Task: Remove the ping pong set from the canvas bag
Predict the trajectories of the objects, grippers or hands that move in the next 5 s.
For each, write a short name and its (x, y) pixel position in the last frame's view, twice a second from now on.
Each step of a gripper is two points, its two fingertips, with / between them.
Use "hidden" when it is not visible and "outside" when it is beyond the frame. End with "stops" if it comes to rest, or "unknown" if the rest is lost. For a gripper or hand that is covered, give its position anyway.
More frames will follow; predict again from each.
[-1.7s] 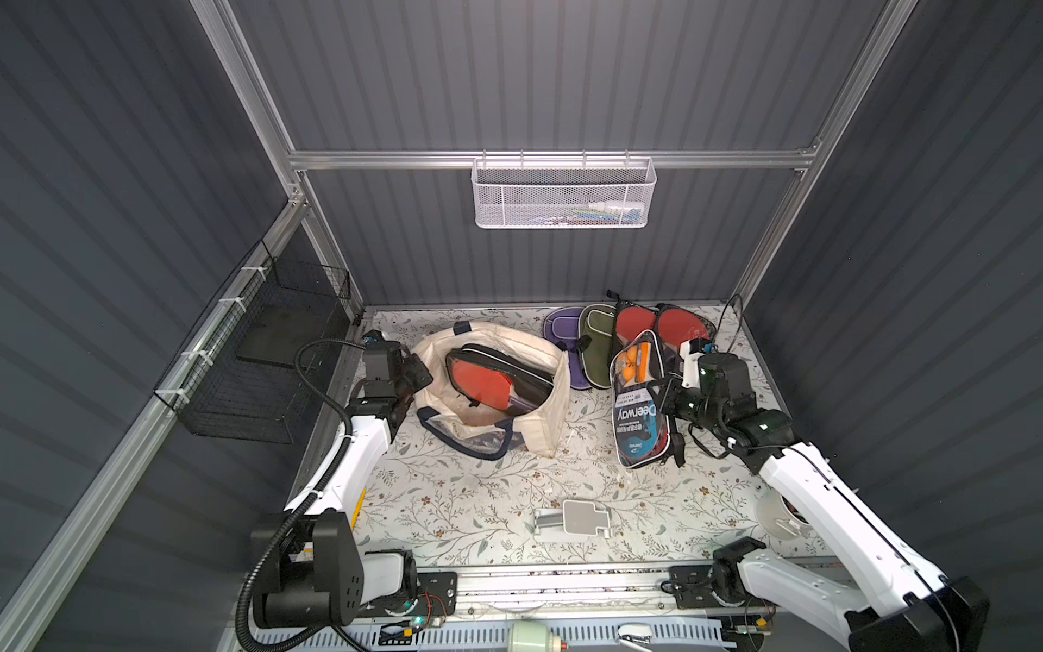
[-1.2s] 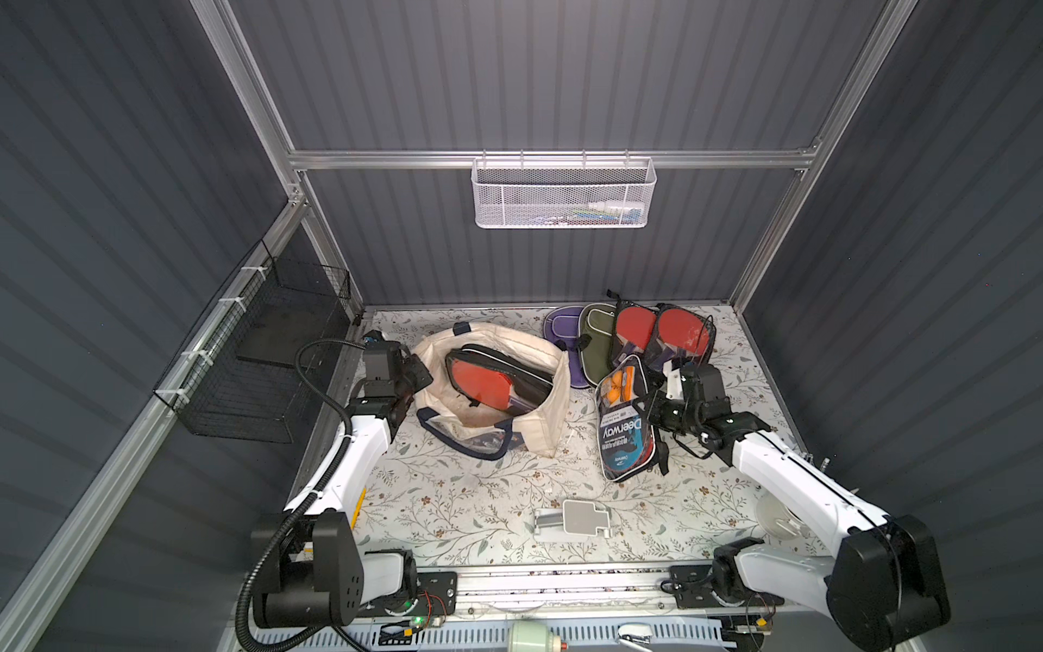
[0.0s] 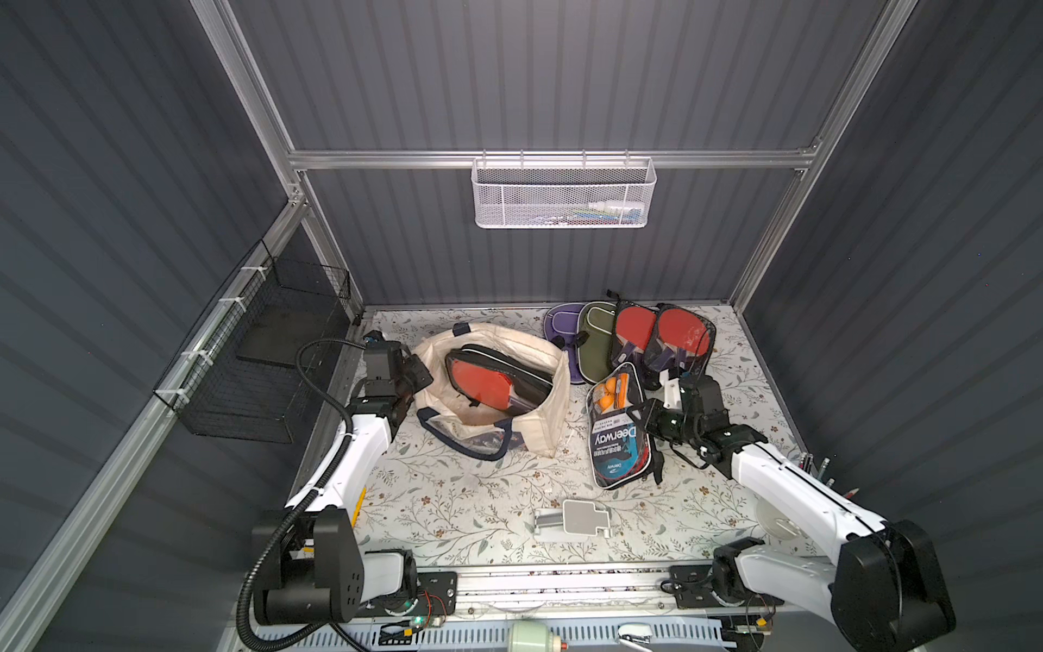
Deerway ping pong set with several orange balls: (619, 427) (610, 421) (601, 417) (597, 417) (596, 423) (595, 432) stops
black-backed Deerway ping pong set with white piping: (505, 372) (505, 372) (504, 378) (494, 399) (488, 407) stops
black case with red paddle: (494, 386) (494, 386) (487, 390) (481, 409) (482, 416) stops
robot's left gripper: (415, 368)/(416, 367) (415, 367)/(416, 367) (407, 369)/(408, 369) (404, 372)/(404, 372) (402, 373)/(403, 372) (402, 372)/(403, 372) (402, 372)/(403, 372) (412, 368)/(413, 367) (433, 376)/(434, 375) stops
robot's right gripper: (627, 410)/(632, 412) (617, 405)/(622, 407) (611, 403)/(615, 406) (608, 404)/(613, 407) (607, 406)/(611, 409) (608, 424)/(625, 435) (619, 430)/(645, 444) (602, 411)/(633, 415) (522, 404)/(547, 383) (464, 439)/(477, 419) (468, 426)/(481, 411)

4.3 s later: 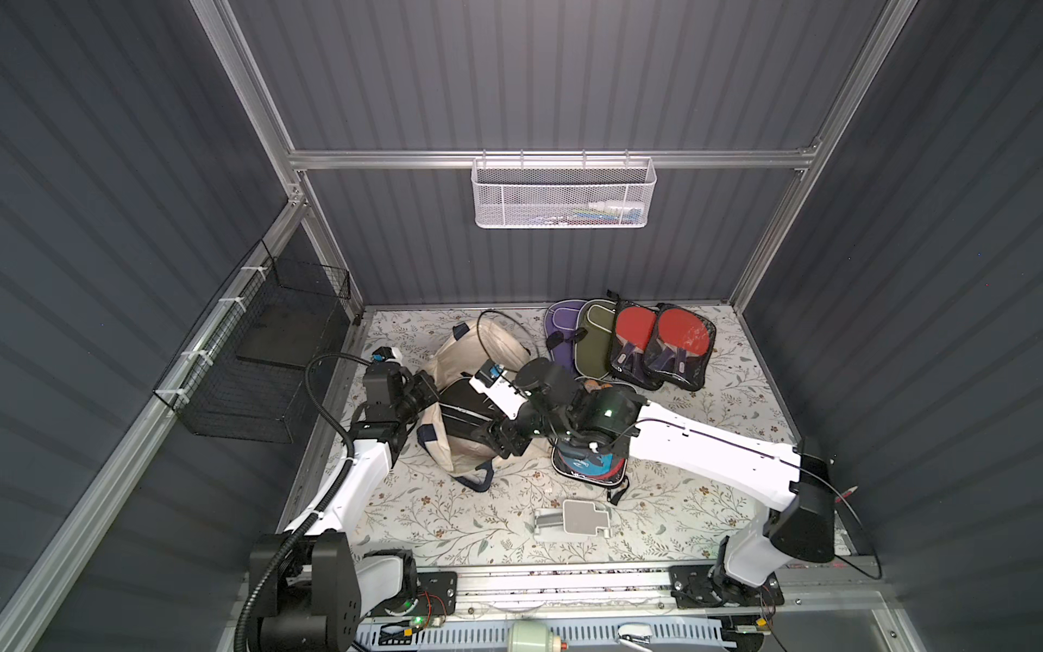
black-backed Deerway ping pong set with white piping: (486, 411) (485, 412) (483, 413) (482, 414) (482, 415) (488, 397) (490, 388) (489, 397) (489, 398) (489, 394) (486, 405)
robot's right gripper: (473, 433)/(491, 407) (464, 435)/(474, 420) (465, 417)/(483, 397) (463, 421)/(483, 399) (469, 417)/(472, 412) (480, 394)/(480, 394) (488, 377)/(489, 377) (484, 382)/(485, 382) (488, 384)/(488, 384) (484, 367)/(485, 367) (475, 390)/(480, 387)

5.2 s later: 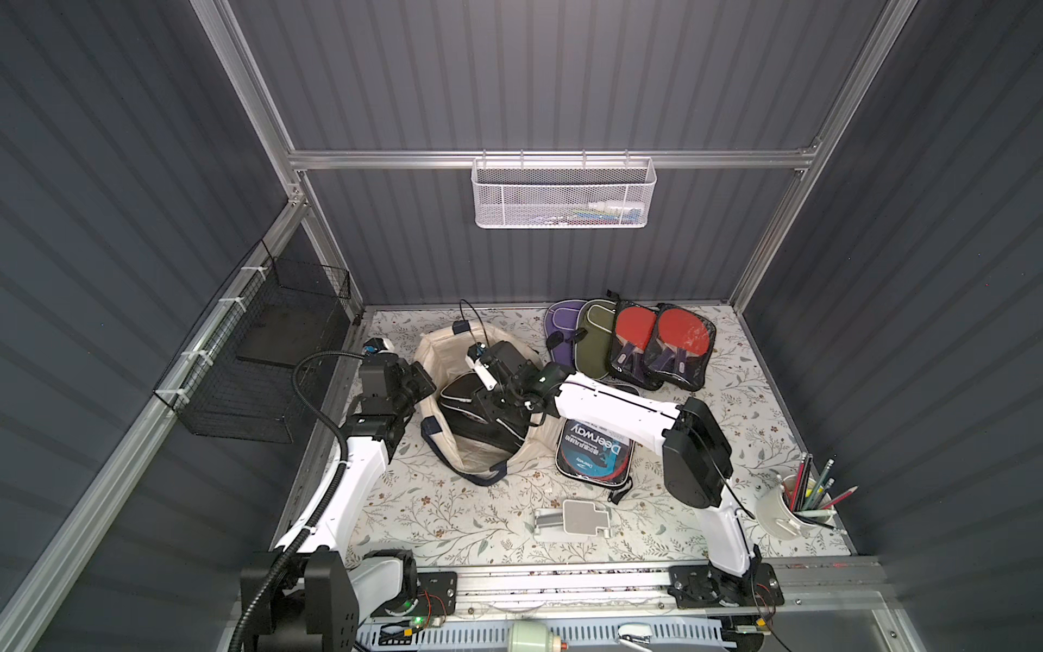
black-backed Deerway ping pong set with white piping: (484, 409) (486, 409) (487, 407) (485, 404) (489, 400) (489, 396) (484, 393) (486, 388) (488, 385) (484, 388) (509, 372)
robot's right gripper: (469, 401)/(485, 390) (466, 421)/(485, 401) (460, 432)/(480, 402) (464, 438)/(483, 405) (473, 419)/(493, 395) (472, 401)/(489, 383) (471, 400)/(471, 400) (485, 377)/(486, 376) (488, 376)/(488, 376) (478, 371)/(479, 371) (497, 339)/(498, 338)

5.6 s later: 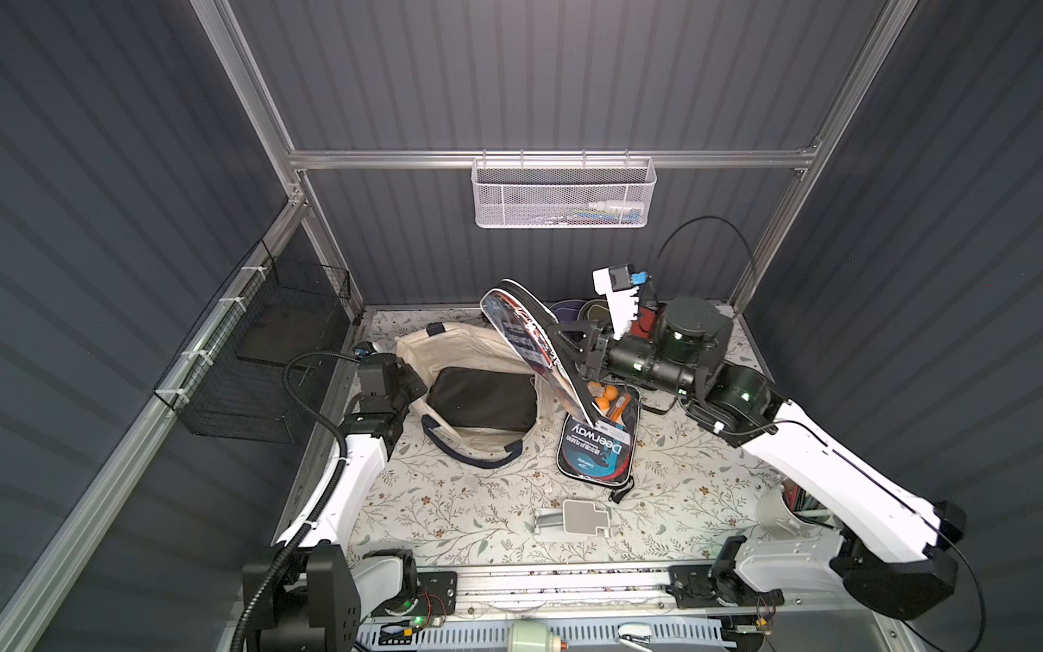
black-backed Deerway ping pong set with white piping: (539, 352) (592, 387) (617, 407) (619, 408) (628, 410) (623, 410) (613, 406) (620, 412) (629, 416) (616, 410) (617, 412)
robot's right gripper: (556, 330)/(557, 329) (605, 364)/(605, 364) (625, 378)/(625, 378) (625, 377)/(625, 377) (644, 379)/(644, 379) (630, 377)/(630, 377) (618, 377)/(618, 378) (631, 381)/(631, 382) (637, 386)/(637, 386) (626, 381)/(626, 382) (619, 382)/(619, 382)

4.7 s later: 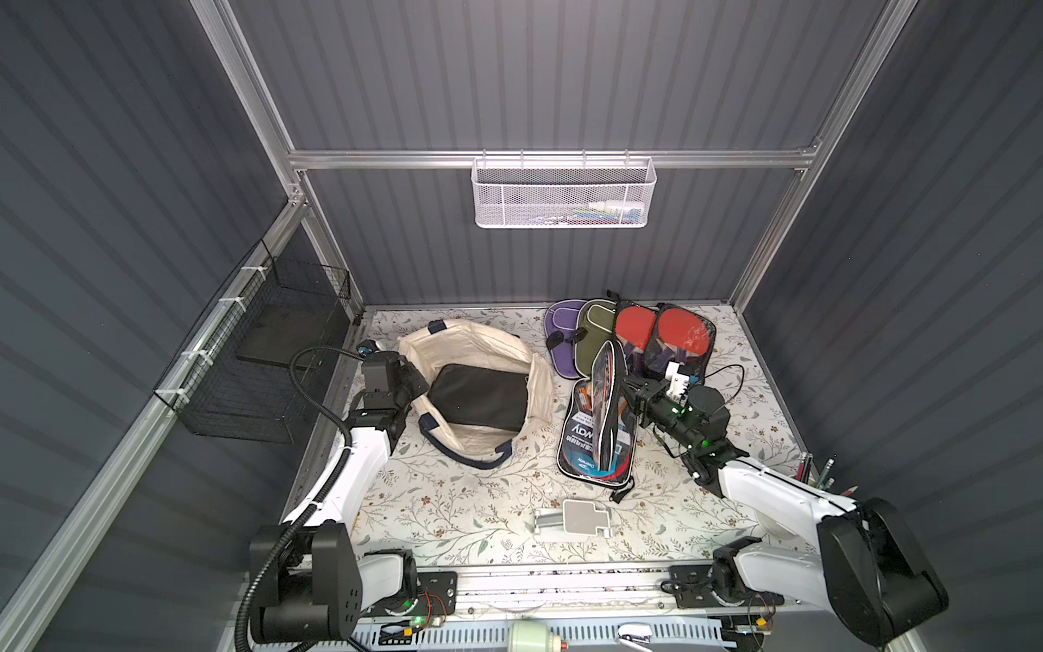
Deerway ping pong set with several orange balls: (598, 434) (598, 434) (598, 434) (598, 434) (585, 432) stops
black-backed Deerway ping pong set with white piping: (608, 407) (623, 416) (635, 421) (642, 423) (643, 430) (639, 440) stops
robot's left gripper: (408, 374)/(409, 373) (408, 374)/(409, 373) (408, 374)/(409, 373) (408, 374)/(409, 373) (408, 374)/(409, 373) (408, 373)/(409, 373) (410, 373)/(411, 373) (419, 374)/(420, 373) (421, 380)/(422, 380) (421, 388)/(422, 388) (421, 395)/(422, 395)
robot's right gripper: (619, 378)/(619, 378) (626, 386)/(626, 386) (650, 393)/(650, 393) (663, 398)/(664, 409) (675, 408)/(678, 423) (670, 423)/(676, 438) (661, 412)/(672, 431) (622, 380)/(648, 386) (507, 410)/(534, 377) (463, 438)/(485, 399) (459, 428)/(480, 392)

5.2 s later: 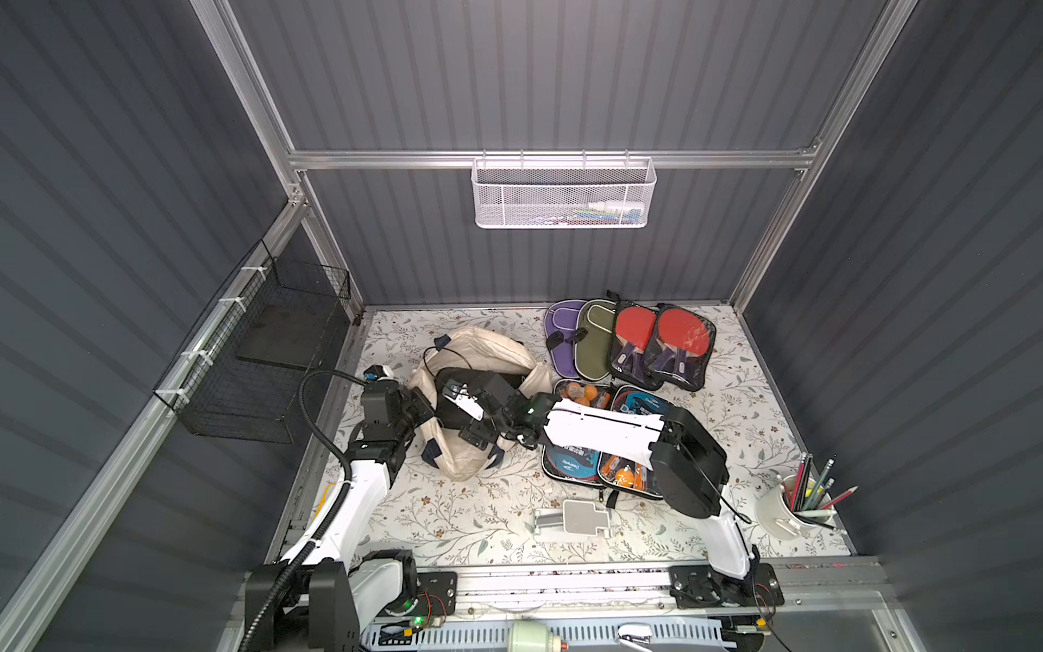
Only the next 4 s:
black case with red paddle: (479, 399) (478, 398) (476, 398) (473, 395) (477, 391) (484, 390) (480, 388) (483, 375) (498, 355)
robot's left gripper: (421, 396)/(422, 395) (422, 397)/(423, 396) (423, 397)/(424, 397) (422, 400)/(423, 400) (420, 399)/(421, 398) (419, 387)/(420, 386) (412, 377)/(413, 376) (409, 366)/(410, 366) (410, 360)/(410, 359)
robot's right gripper: (459, 426)/(480, 390) (463, 434)/(481, 398) (463, 435)/(478, 399) (462, 420)/(477, 391) (470, 395)/(471, 393) (477, 397)/(478, 394) (472, 396)/(473, 394) (491, 369)/(493, 367) (511, 349)/(512, 348)

